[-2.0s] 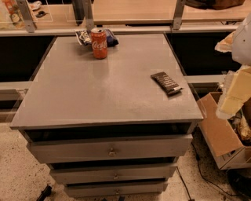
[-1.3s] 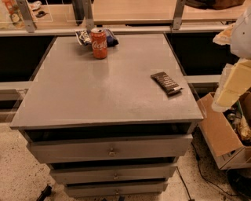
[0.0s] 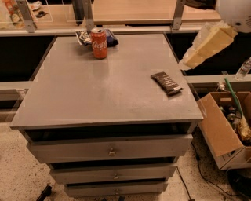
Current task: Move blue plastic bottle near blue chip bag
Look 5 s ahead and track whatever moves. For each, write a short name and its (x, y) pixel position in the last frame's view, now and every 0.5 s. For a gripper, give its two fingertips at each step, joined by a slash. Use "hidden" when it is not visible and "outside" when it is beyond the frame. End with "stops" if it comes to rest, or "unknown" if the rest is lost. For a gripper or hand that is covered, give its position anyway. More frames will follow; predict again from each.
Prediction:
robot gripper with yellow fingers: (182, 66)/(198, 0) (171, 64)/(193, 0) (161, 61)/(187, 0) (152, 59)/(180, 0) (148, 58)/(176, 7) (144, 57)/(173, 16) (141, 55)/(173, 23) (131, 52)/(166, 25) (110, 47)/(149, 27) (96, 43)/(133, 26) (88, 39)/(123, 25)

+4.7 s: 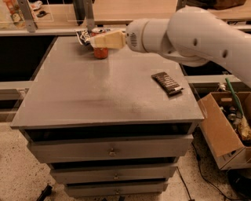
red Coca-Cola can: (99, 44) (99, 44) (99, 44) (99, 44) (99, 44) (99, 44) (99, 44) (99, 44) (96, 45) (92, 46) (91, 46)
robot gripper with yellow fingers: (92, 42)/(128, 26) (86, 38)/(120, 24) (81, 34)/(113, 22) (77, 32)/(107, 21) (76, 32)/(105, 21) (74, 32)/(103, 22) (74, 35)/(102, 24) (75, 38)/(98, 28) (78, 39)/(93, 30) (81, 38)/(89, 32) (80, 38)/(87, 31)

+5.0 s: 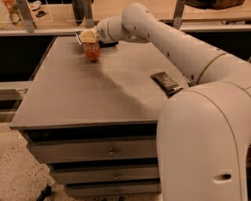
red Coca-Cola can: (91, 46) (92, 46) (93, 47) (91, 53) (85, 60) (79, 67) (72, 71) (64, 74) (57, 79) (56, 80) (56, 81)
robot gripper with yellow fingers: (80, 38)/(87, 31) (81, 38)/(87, 32) (81, 38)/(88, 32) (79, 44)/(86, 36) (74, 52)/(79, 43) (67, 60)/(72, 50) (60, 65)/(64, 55) (52, 69)/(56, 59) (45, 75)/(49, 63) (44, 76)/(48, 64) (43, 77)/(47, 65)

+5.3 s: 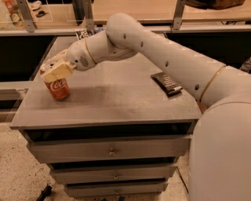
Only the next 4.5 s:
robot gripper with yellow fingers: (42, 78)/(47, 66) (46, 79)/(54, 58) (49, 80)/(61, 51) (54, 78)/(70, 44) (61, 69)/(81, 37) (65, 61)/(91, 34) (71, 54)/(100, 31) (85, 48)/(116, 27) (96, 44)/(128, 26) (103, 43)/(135, 25)

